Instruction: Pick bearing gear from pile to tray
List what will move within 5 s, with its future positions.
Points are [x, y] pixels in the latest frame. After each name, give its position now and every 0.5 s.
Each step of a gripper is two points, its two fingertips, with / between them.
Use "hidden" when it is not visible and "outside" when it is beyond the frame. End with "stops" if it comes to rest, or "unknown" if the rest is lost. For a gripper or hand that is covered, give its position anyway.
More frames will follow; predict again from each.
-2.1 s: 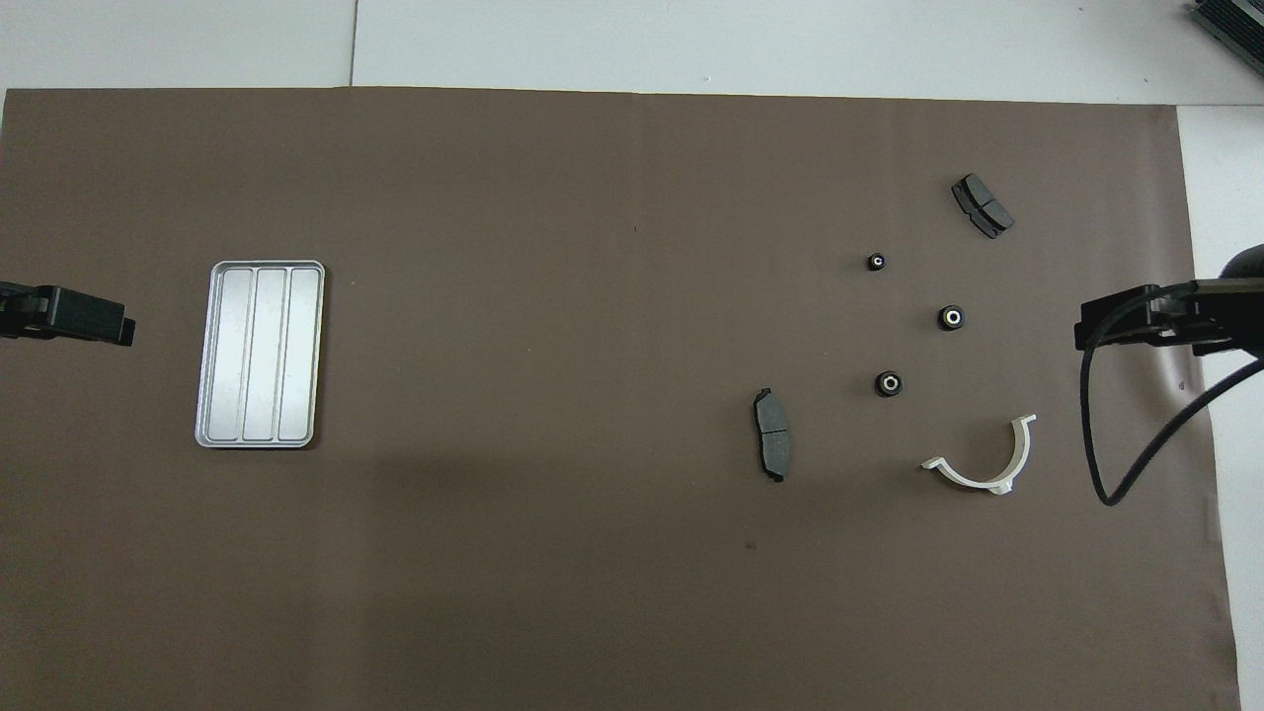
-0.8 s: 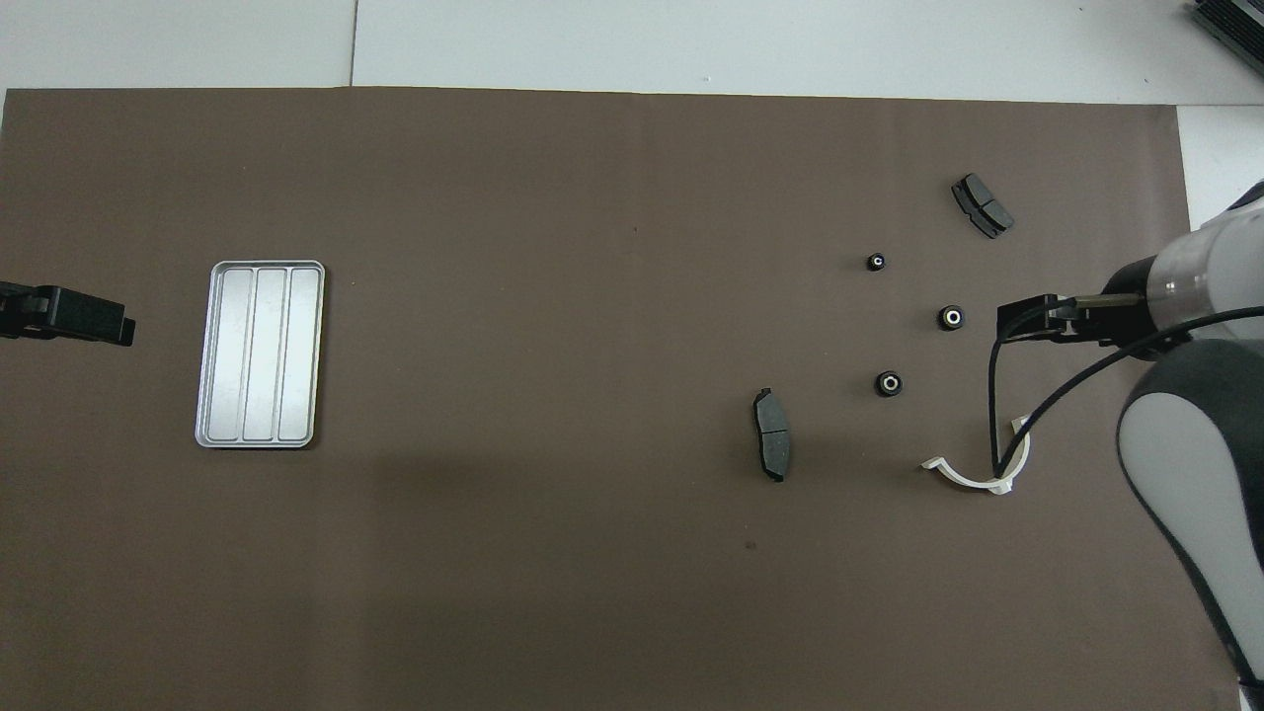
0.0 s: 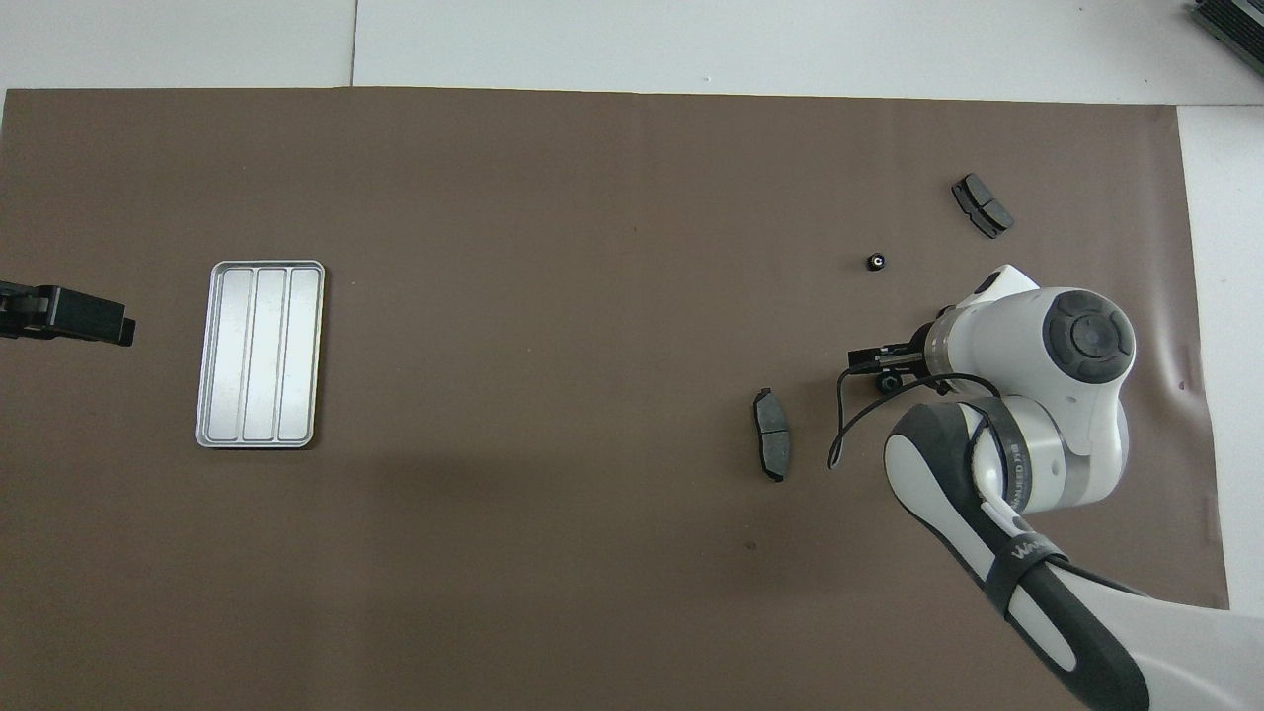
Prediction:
black bearing gear: [889, 383] hidden hidden hidden hidden hidden hidden hidden hidden [598, 363] [598, 363]
robot's left gripper: [119, 329]/[11, 323] [119, 329]/[11, 323] [119, 329]/[11, 323] [119, 329]/[11, 323] [119, 329]/[10, 323] [125, 330]/[17, 322] [154, 321]/[47, 309] [208, 323]/[103, 304] [193, 320]/[88, 303] [233, 308]/[130, 286] [405, 286]/[314, 261]
robot's right gripper: [931, 356]/[864, 362] [926, 372]/[860, 380] [914, 380]/[867, 386] [902, 381]/[878, 384] [898, 322]/[870, 322] [721, 323]/[693, 316] [616, 345]/[591, 336] [609, 361]/[584, 353] [633, 360]/[581, 345] [797, 272]/[722, 266] [951, 267]/[884, 289]

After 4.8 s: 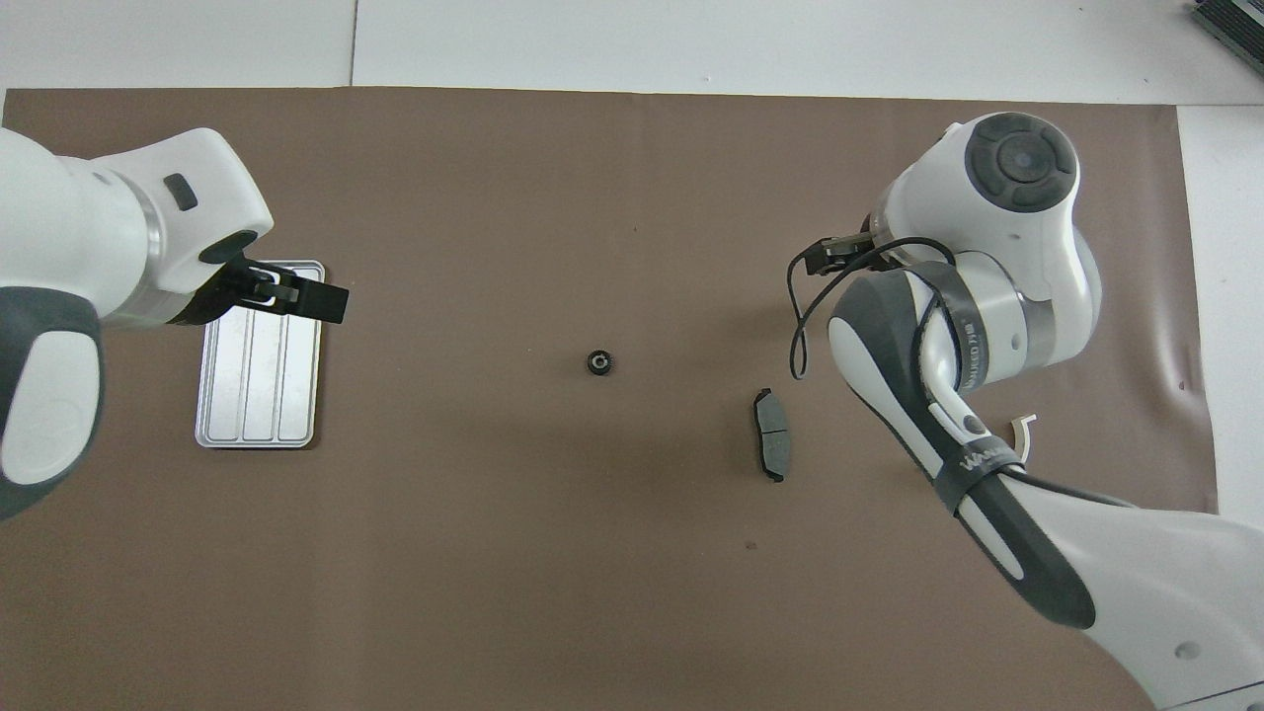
black bearing gear: [598, 363] [598, 363] [598, 363] hidden hidden hidden [575, 318] [427, 286] [292, 278] [249, 318] [246, 340]
black bearing gear: hidden hidden [950, 318] hidden hidden hidden hidden hidden hidden hidden [587, 363]
robot's left gripper: [335, 298]/[238, 274] [485, 283]/[402, 261] [585, 324]/[511, 310] [629, 347]/[561, 342] [630, 364]/[566, 360] [616, 364]/[590, 362] [562, 321]/[535, 321] [422, 275]/[393, 278] [294, 280]/[266, 283] [251, 318]/[224, 321] [247, 333]/[207, 338]
robot's right gripper: [907, 255]/[832, 267] [974, 292]/[914, 322] [979, 304]/[921, 336] [971, 310]/[931, 331] [965, 310]/[926, 329] [955, 310]/[933, 320] [892, 284]/[866, 288] [693, 329]/[666, 327] [594, 370]/[569, 367] [611, 365]/[569, 360] [751, 283]/[678, 273]

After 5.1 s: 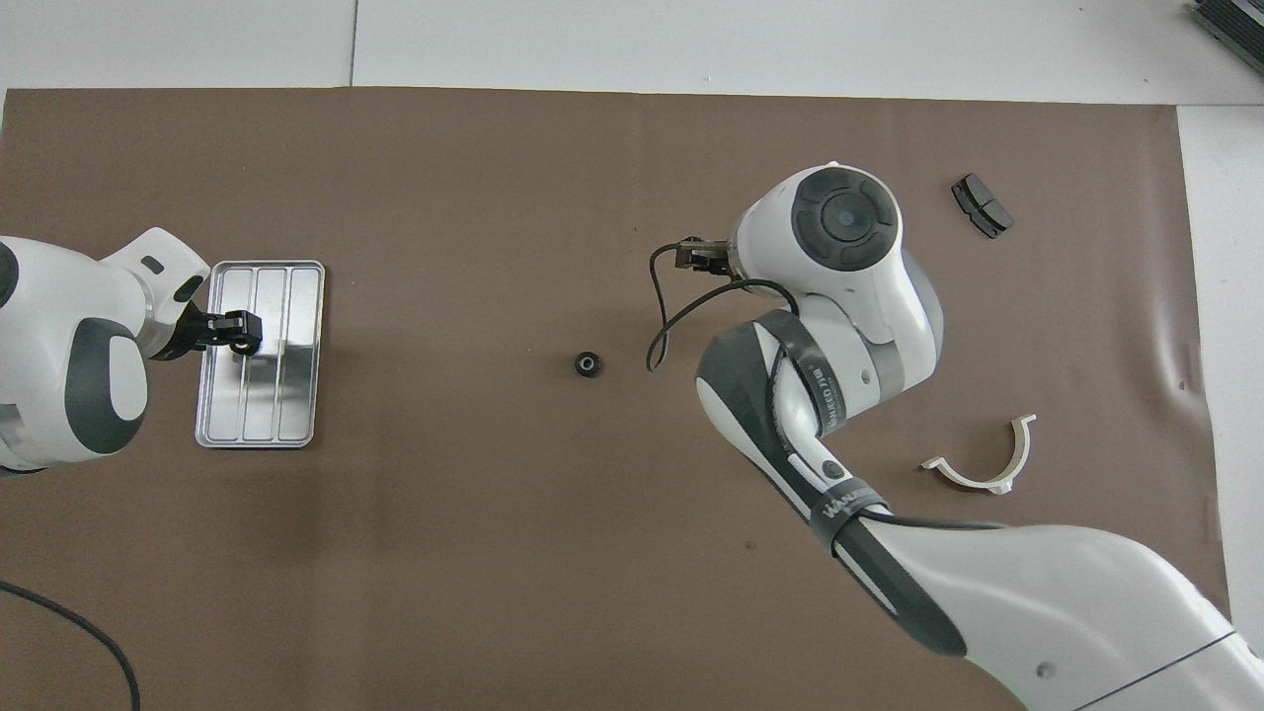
black bearing gear: [587, 363] [587, 363] [587, 363] [587, 363] hidden hidden hidden hidden hidden [367, 306] [316, 313]
robot's left gripper: [250, 332]/[201, 338] [281, 317]/[208, 321] [452, 314]/[378, 314] [587, 332]/[515, 335] [619, 351]/[550, 353] [611, 357]/[550, 360] [599, 361]/[571, 362] [598, 361]/[572, 361] [571, 342]/[544, 343] [435, 312]/[407, 311] [300, 300]/[271, 298]
robot's right gripper: [778, 271]/[705, 263] [886, 251]/[816, 253] [909, 249]/[847, 256] [887, 260]/[858, 264] [880, 259]/[864, 261] [877, 246]/[860, 247] [792, 270]/[773, 268] [752, 298]/[733, 295] [747, 309]/[728, 307] [643, 376]/[626, 373] [643, 392]/[601, 383]

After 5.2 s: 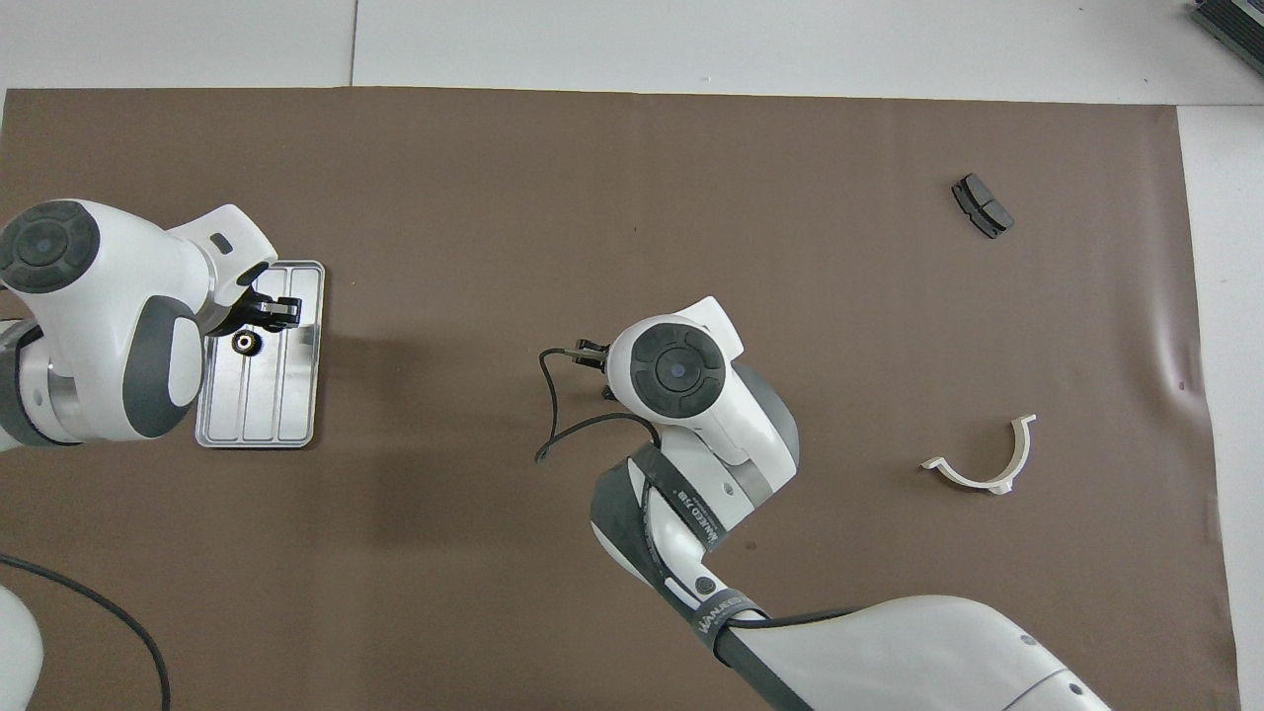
black bearing gear: [278, 318] [276, 364] [282, 393] [282, 393] hidden hidden [282, 393] [282, 393] [282, 393] [282, 393] hidden
small black bearing gear: [610, 391] [610, 391] [610, 391] [610, 391] [610, 391] [610, 391] [610, 391] hidden hidden hidden [533, 324]
robot's left gripper: [285, 315]/[257, 313] [282, 362]/[256, 361] [299, 384]/[239, 380] [342, 342]/[268, 336] [478, 330]/[403, 327] [603, 341]/[531, 339] [637, 373]/[568, 370] [640, 391]/[573, 386] [617, 387]/[597, 385] [609, 381]/[591, 380] [523, 330]/[505, 331]
robot's right gripper: [669, 373]/[606, 357] [865, 282]/[787, 268] [1070, 288]/[972, 273] outside/[1157, 320] [1258, 354]/[1147, 345] stops

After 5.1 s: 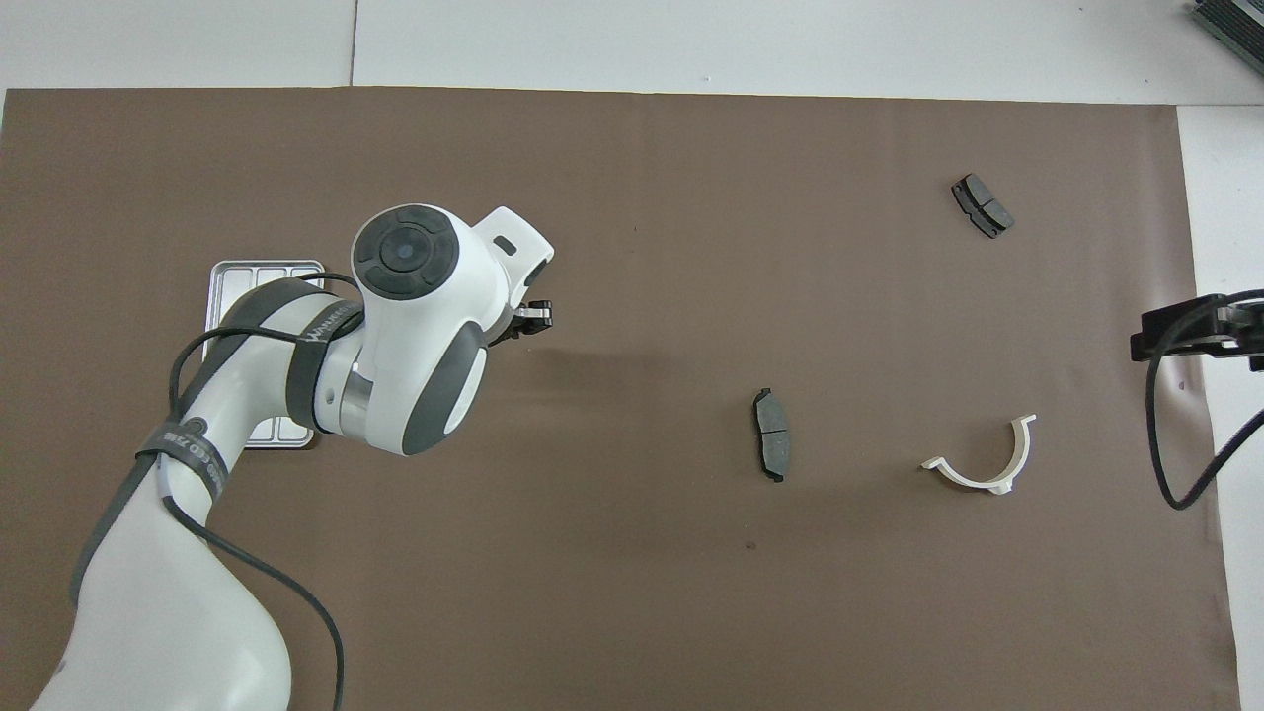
small black bearing gear: [533, 324] [371, 298] [292, 302] [281, 308] stops
robot's left gripper: [506, 324]/[488, 325] [346, 297]/[327, 297] [288, 302]/[270, 303] [287, 305]/[265, 306] [306, 300]/[236, 305] [293, 281]/[217, 285] [258, 274]/[174, 276] [255, 274]/[171, 275] [245, 267]/[159, 268] [233, 249]/[144, 250] [178, 248]/[82, 247]

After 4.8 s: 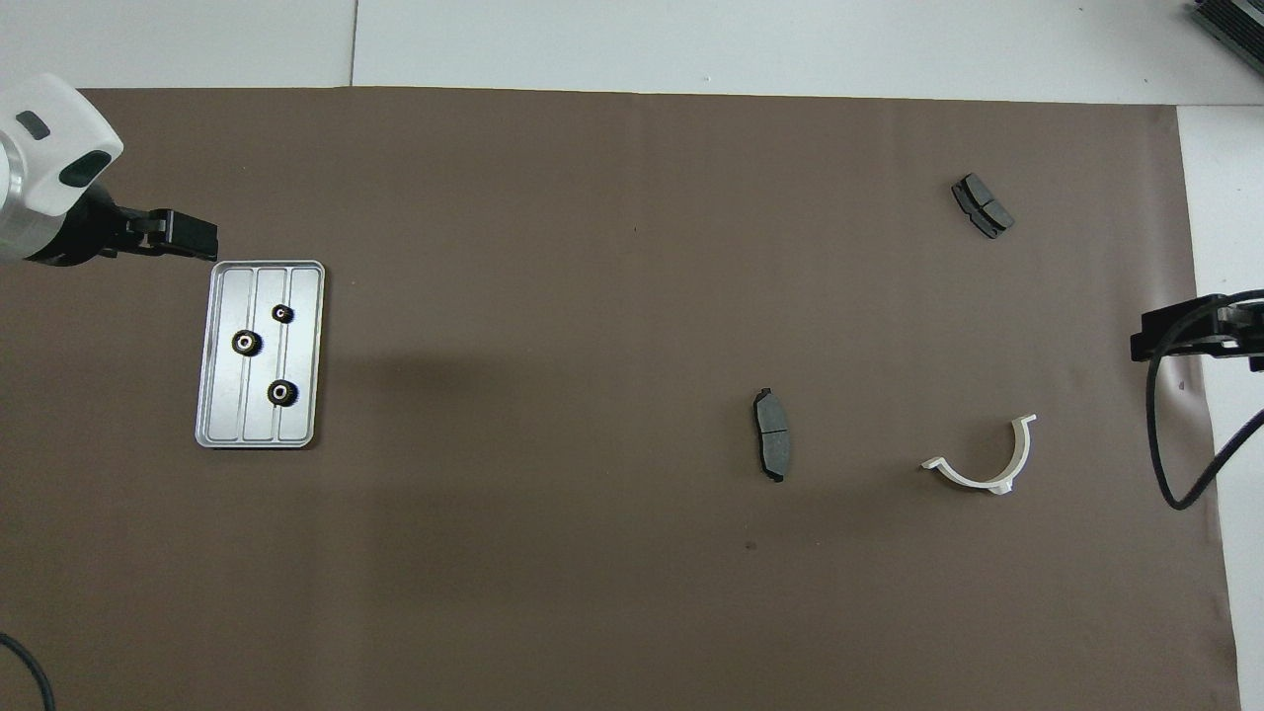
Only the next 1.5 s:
robot's left gripper: [205, 246]/[110, 243] [161, 259]/[61, 257] [146, 302]/[41, 299] [137, 332]/[28, 328]

